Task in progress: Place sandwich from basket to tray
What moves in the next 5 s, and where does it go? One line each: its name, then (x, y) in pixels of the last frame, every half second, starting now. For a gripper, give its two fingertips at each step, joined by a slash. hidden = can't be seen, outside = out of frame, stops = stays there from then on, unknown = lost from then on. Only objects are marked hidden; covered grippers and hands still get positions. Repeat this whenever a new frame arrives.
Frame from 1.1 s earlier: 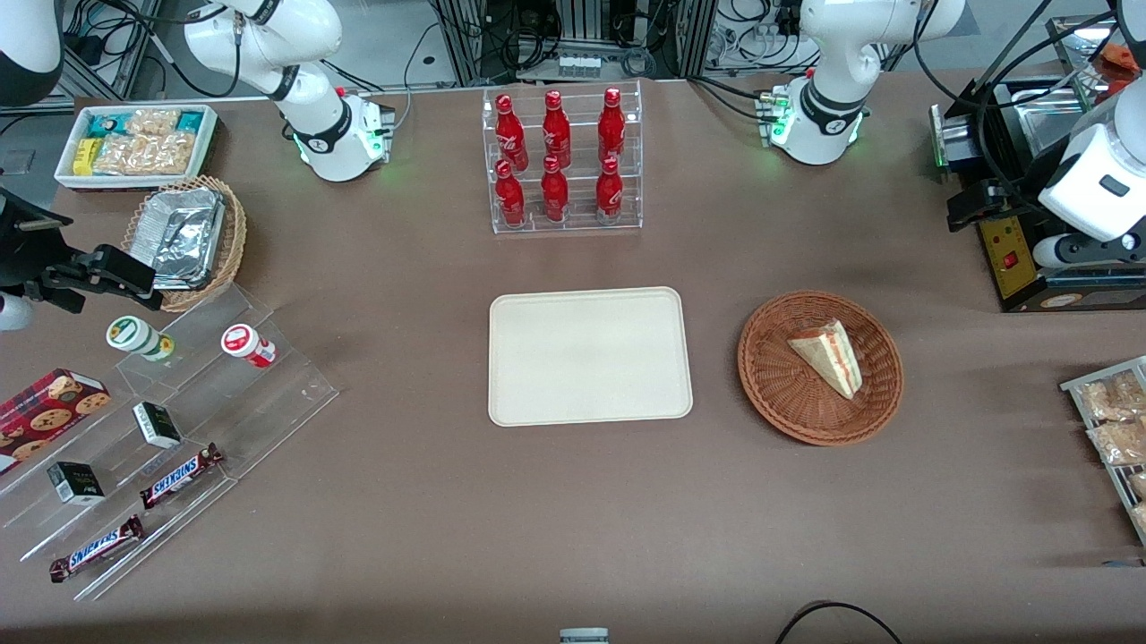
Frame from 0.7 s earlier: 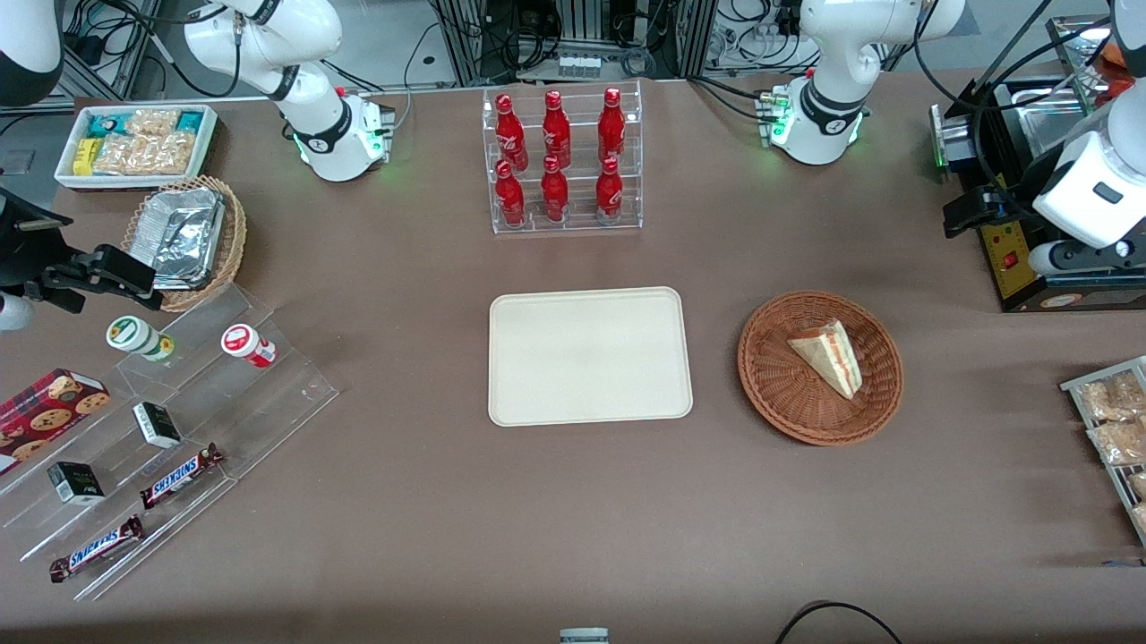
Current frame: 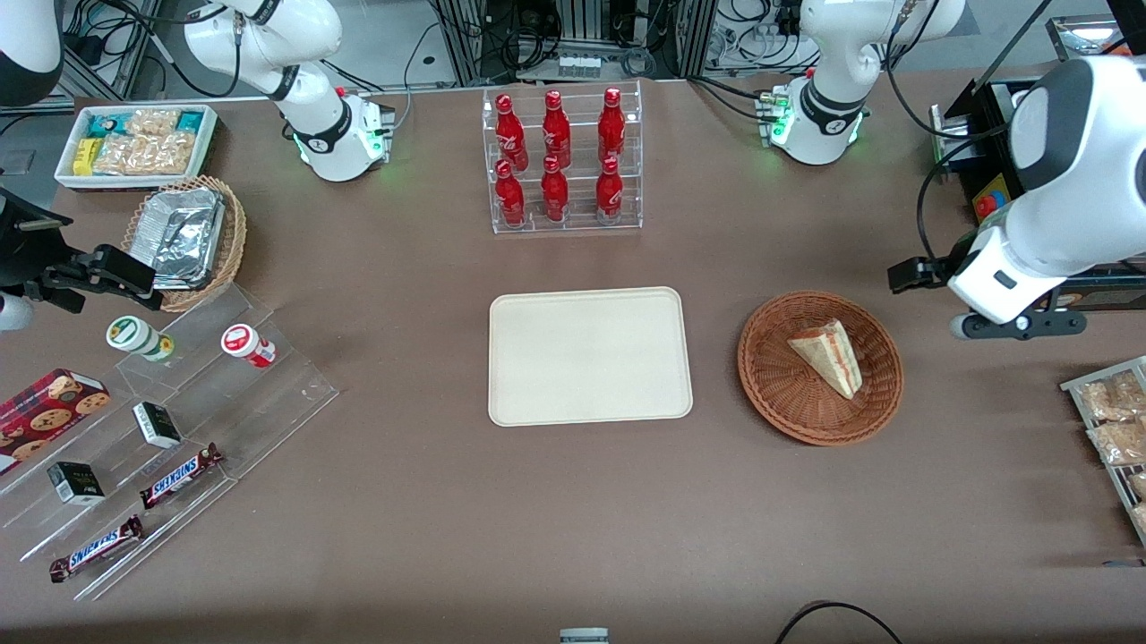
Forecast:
triangular sandwich: (829, 356) (829, 356) (829, 356) (829, 356) (829, 356) (829, 357) (829, 359) (828, 362) (822, 358) (748, 374) (657, 372)
gripper: (896, 288)/(962, 284) (858, 321)/(916, 319) (842, 333)/(894, 324) (836, 344)/(878, 318) (830, 352)/(862, 317) (819, 358)/(847, 325) (816, 357)/(842, 328) (824, 350)/(831, 343) (820, 345)/(825, 341) (744, 356)/(751, 353) (656, 350)/(664, 349)

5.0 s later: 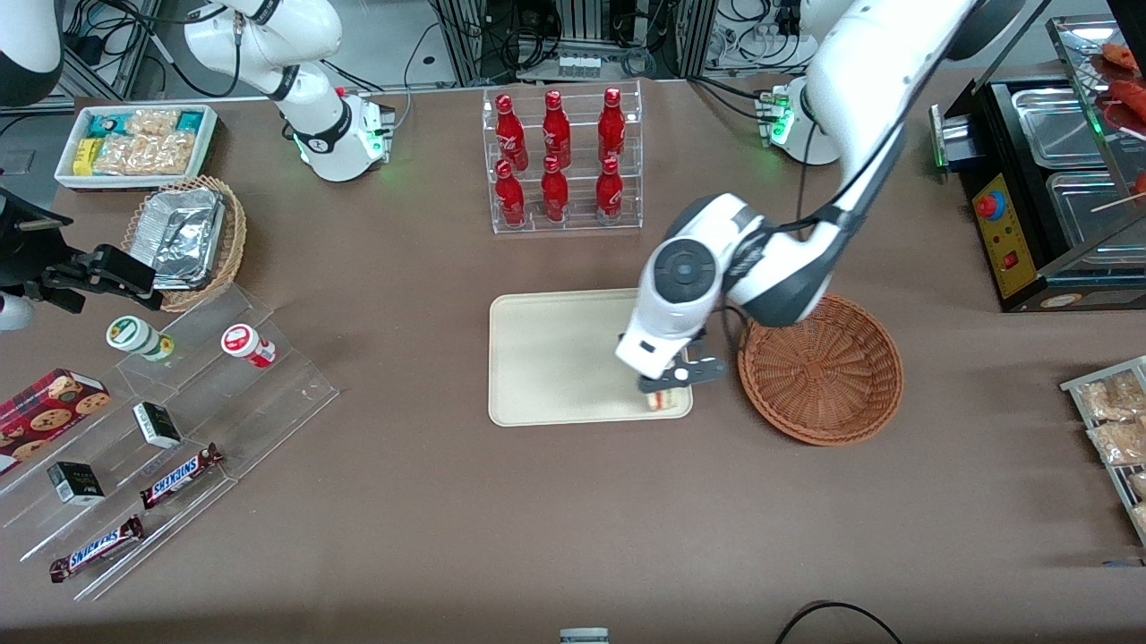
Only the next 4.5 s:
triangular sandwich: (657, 372) (605, 361) (587, 362) stops
gripper: (656, 350)/(664, 349) (597, 343)/(604, 342) (581, 344)/(587, 342) (570, 352)/(594, 346) (575, 357)/(625, 342) (658, 361)/(712, 340) (757, 360)/(814, 344) (829, 330)/(890, 317) (871, 290)/(935, 280) (951, 245)/(1022, 238)

